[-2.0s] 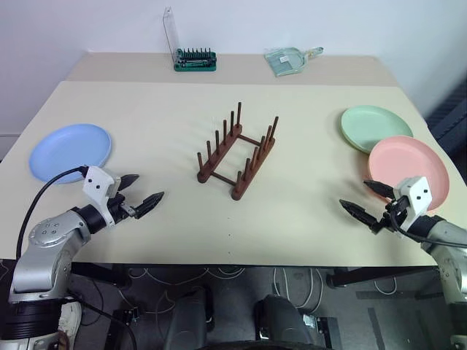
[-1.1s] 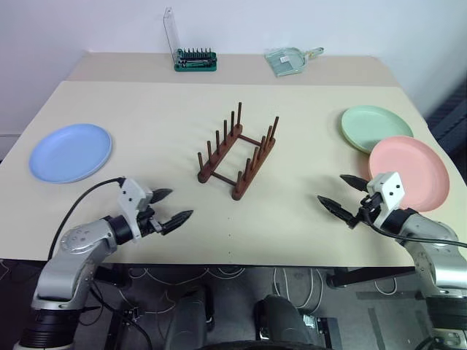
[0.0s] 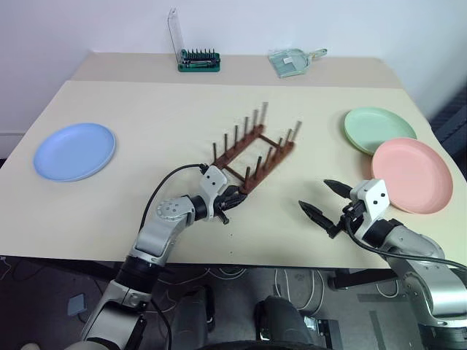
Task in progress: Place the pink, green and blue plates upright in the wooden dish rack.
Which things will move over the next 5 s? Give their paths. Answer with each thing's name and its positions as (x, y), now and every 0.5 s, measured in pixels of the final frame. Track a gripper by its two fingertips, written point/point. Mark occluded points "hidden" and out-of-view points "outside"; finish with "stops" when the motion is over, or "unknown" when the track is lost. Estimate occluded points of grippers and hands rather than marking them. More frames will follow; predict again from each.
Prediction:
wooden dish rack: (255, 153) (263, 159) (271, 164) (273, 166) (273, 164) (273, 157) (272, 149) stops
left gripper: (242, 188)/(247, 195) (240, 187)/(244, 198) (238, 185)/(240, 201) (219, 197)/(221, 205) (235, 204)/(237, 207) (243, 184)/(245, 186) (235, 172)/(238, 174) (234, 172)/(236, 174) (232, 172)/(235, 174) (251, 194)/(252, 198) (255, 198)/(256, 202)
right gripper: (323, 181)/(298, 201) (318, 189)/(294, 209) (313, 197)/(290, 216) (307, 202)/(300, 209) (310, 194)/(308, 197) (310, 182)/(307, 184) (308, 175)/(305, 177) (309, 176)/(307, 178) (311, 177)/(309, 179) (379, 174)/(351, 188) (389, 184)/(375, 194)

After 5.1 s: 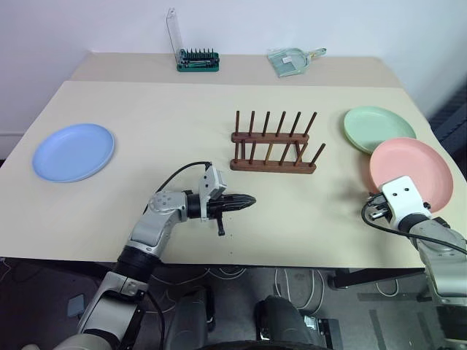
pink plate: (412, 175) (378, 148) (330, 109) (312, 98) (317, 103) (323, 108) (322, 116) stops
green plate: (378, 131) (378, 131) (378, 131) (378, 131) (378, 131) (378, 131) (378, 131) (380, 131) (388, 128) (421, 114) (437, 60)
right gripper: (387, 187)/(378, 195) (361, 158)/(356, 163) (325, 121)/(317, 125) (318, 104)/(306, 109) (329, 98)/(312, 104) (341, 91)/(317, 98) (366, 83)/(342, 90) (383, 105)/(358, 116) (381, 140)/(360, 155) (392, 139)/(388, 143) (406, 92)/(399, 96)

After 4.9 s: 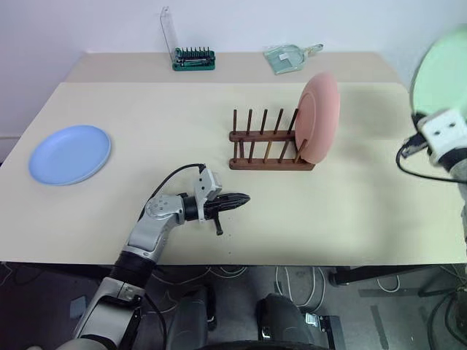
green plate: (454, 79) (365, 19) (280, 83) (280, 94) (278, 85) (281, 96) (284, 98) (287, 119) stops
left gripper: (249, 195)/(250, 198) (242, 182)/(244, 185) (236, 176)/(237, 179) (235, 176)/(236, 179) (233, 176)/(235, 179) (230, 181)/(231, 184) (233, 179)/(234, 182) (236, 176)/(237, 179) (225, 165)/(227, 168) (73, 157)/(76, 174) (48, 168)/(50, 177)
right gripper: (417, 112)/(412, 116) (356, 46)/(345, 51) (292, 99)/(284, 105) (290, 99)/(284, 104) (293, 83)/(287, 86) (292, 93)/(285, 94) (296, 90)/(287, 91) (304, 86)/(287, 86) (308, 63)/(277, 100) (262, 96)/(243, 138) (249, 107)/(233, 150)

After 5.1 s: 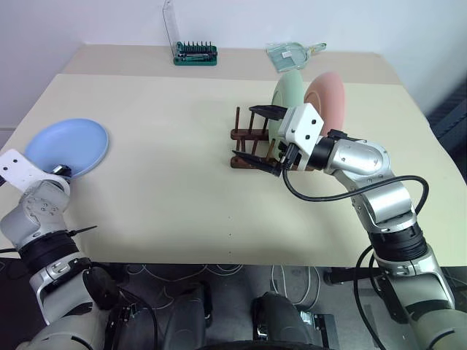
blue plate: (66, 149) (105, 136) (176, 100) (196, 102) (197, 99) (196, 95) (197, 86) (210, 73) (225, 68) (234, 79) (242, 90)
left gripper: (50, 171)/(51, 178) (73, 150)/(75, 153) (136, 97)/(138, 101) (153, 94)/(155, 98) (154, 82)/(153, 90) (122, 58)/(106, 74) (91, 69)/(70, 86) (139, 127)/(141, 146) (177, 173)/(198, 195) stops
right gripper: (248, 109)/(232, 151) (247, 112)/(232, 154) (223, 119)/(219, 161) (208, 130)/(210, 160) (205, 148)/(208, 153) (203, 145)/(206, 150) (204, 132)/(204, 138) (216, 103)/(210, 108) (231, 81)/(219, 85) (239, 85)/(228, 86) (247, 88)/(237, 88)

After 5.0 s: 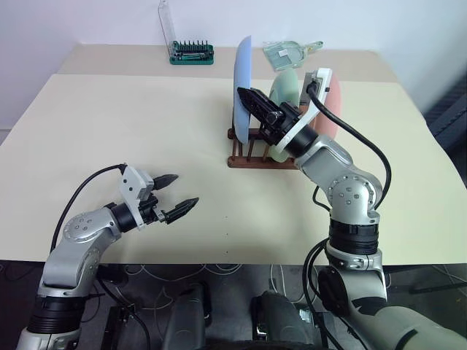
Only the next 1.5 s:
blue plate: (242, 90) (245, 105) (246, 110) (247, 115)
right gripper: (247, 88)/(237, 88) (283, 108)/(262, 116) (321, 133)/(296, 150) (359, 157)/(330, 184)

